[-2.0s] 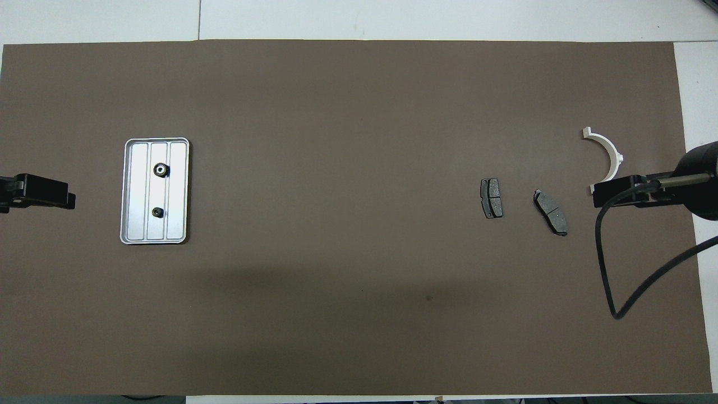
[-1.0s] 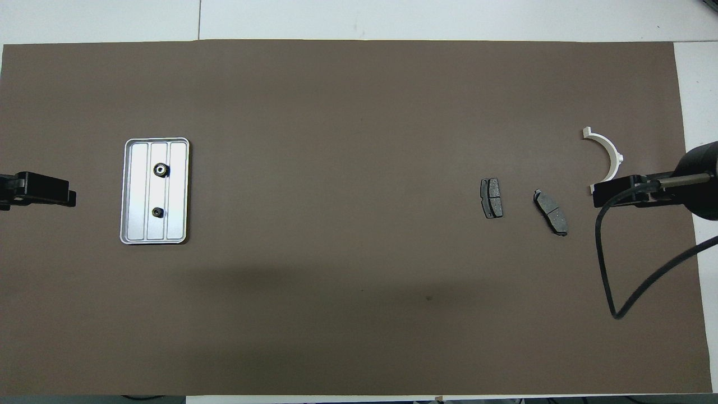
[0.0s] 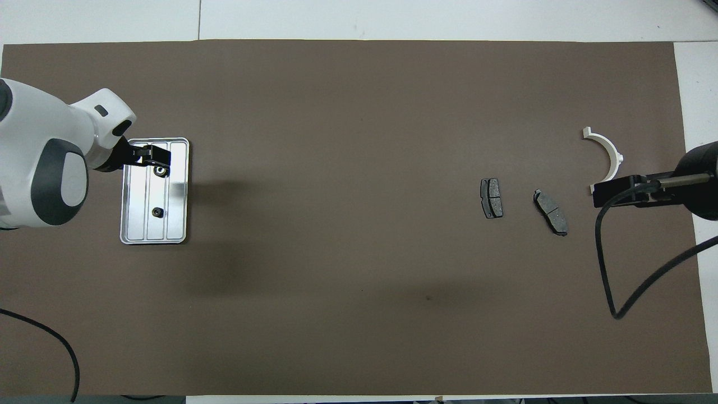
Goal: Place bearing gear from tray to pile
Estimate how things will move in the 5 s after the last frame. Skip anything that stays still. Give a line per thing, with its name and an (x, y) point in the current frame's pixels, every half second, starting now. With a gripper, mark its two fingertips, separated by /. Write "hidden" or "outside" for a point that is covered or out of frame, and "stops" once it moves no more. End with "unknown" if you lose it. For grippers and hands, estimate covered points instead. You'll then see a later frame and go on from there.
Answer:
robot's left gripper: (163, 162)/(120, 163) (173, 187)/(133, 184) (173, 209)/(135, 204) (169, 209)/(134, 204) (171, 214)/(140, 209) (169, 215)/(145, 212) (162, 214)/(153, 213) (142, 173)/(131, 172) (270, 164)/(259, 163) (314, 191)/(303, 190) (325, 201)/(315, 200)
robot's right gripper: (668, 195)/(600, 198) (668, 195)/(600, 198) (670, 195)/(602, 198) (670, 195)/(603, 198) (670, 195)/(602, 198) (630, 182)/(570, 185) (557, 167)/(508, 165) stops

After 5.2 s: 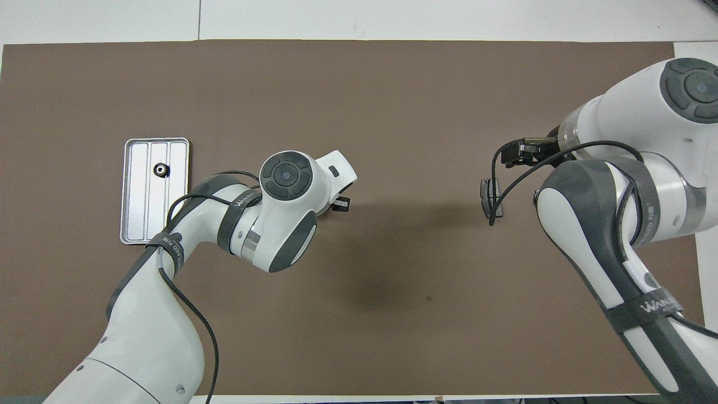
larger black bearing gear with silver centre: (162, 169) (162, 169) hidden hidden (162, 169) (162, 169) (162, 169) (162, 169) (161, 169) (138, 163) (146, 158)
robot's left gripper: (326, 203)/(317, 201) (328, 204)/(315, 202) (308, 212)/(262, 205) (164, 176)/(118, 170) (171, 169)/(133, 165) (177, 167)/(142, 164) (176, 166)/(140, 162) (173, 166)/(139, 161) (165, 163)/(151, 161) (144, 155)/(129, 153) (135, 148)/(118, 147)
robot's right gripper: (557, 166)/(510, 162) (557, 166)/(510, 162) (551, 167)/(503, 162) (448, 189)/(402, 175) (377, 201)/(336, 185) (346, 204)/(310, 189) (342, 204)/(307, 188) (335, 207)/(306, 194) (328, 201)/(312, 194) (330, 196)/(322, 193) (485, 128)/(473, 127)

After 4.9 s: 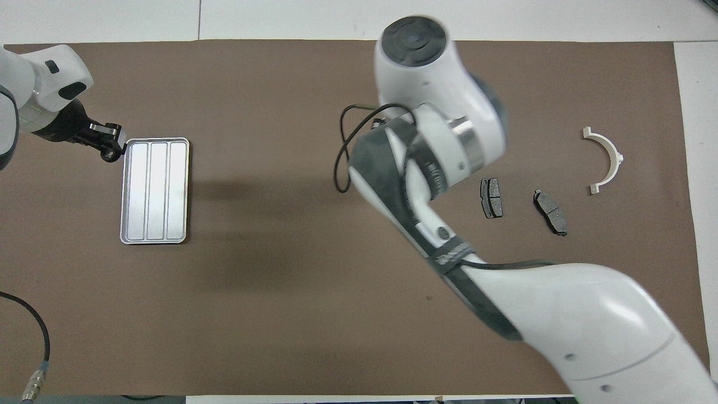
larger black bearing gear with silver centre: (110, 154) (233, 169) (327, 200) (332, 210) (339, 209) (331, 198) (331, 198) (331, 198) (331, 198) hidden (331, 198)
robot's left gripper: (121, 148)/(104, 146) (239, 161)/(222, 162) (334, 191)/(318, 195) (336, 200)/(322, 204) (344, 200)/(331, 204) (334, 191)/(321, 195) (335, 190)/(322, 194) (335, 189)/(322, 193) (334, 188)/(321, 192) (346, 191)/(313, 202) (218, 188)/(169, 197)
robot's right gripper: (419, 150)/(408, 147) (550, 114)/(539, 115) (541, 129)/(531, 130) (540, 127)/(530, 128) (556, 126)/(521, 129) (575, 128)/(525, 136) (561, 145)/(506, 151) (556, 147)/(501, 153) (556, 148)/(501, 153) (556, 148)/(501, 153) (482, 169)/(429, 164)

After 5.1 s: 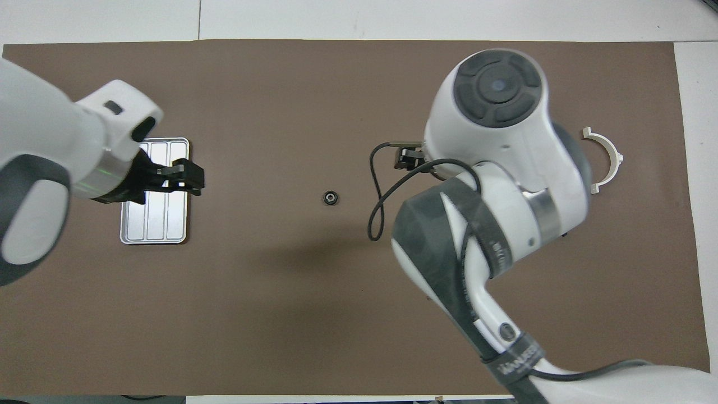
robot's left gripper: (194, 188)/(143, 197) (53, 198)/outside (99, 186)/(47, 187) (115, 188)/(62, 188) (117, 189)/(60, 190) (105, 189)/(47, 190) (88, 187)/(30, 191) (70, 185)/(12, 192) (74, 184)/(15, 188) (77, 183)/(18, 186) (82, 180)/(23, 182)
robot's right gripper: (465, 174)/(413, 168) (380, 195)/(336, 184) (343, 196)/(304, 185) (344, 194)/(307, 184) (350, 201)/(313, 193) (339, 199)/(324, 195) (349, 200)/(335, 197) (488, 126)/(470, 127) (519, 132)/(504, 133) (515, 141)/(501, 142) (522, 138)/(494, 140)

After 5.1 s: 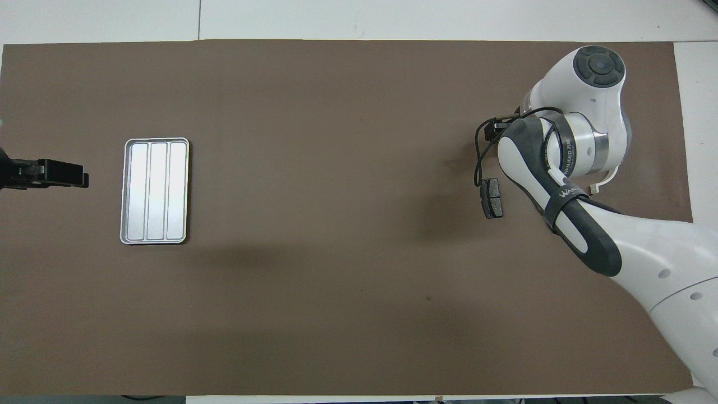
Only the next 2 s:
robot's right gripper: (525, 137)/(493, 139) (547, 129)/(506, 131) (572, 126)/(527, 128) (641, 167)/(579, 168) (663, 215)/(597, 217)

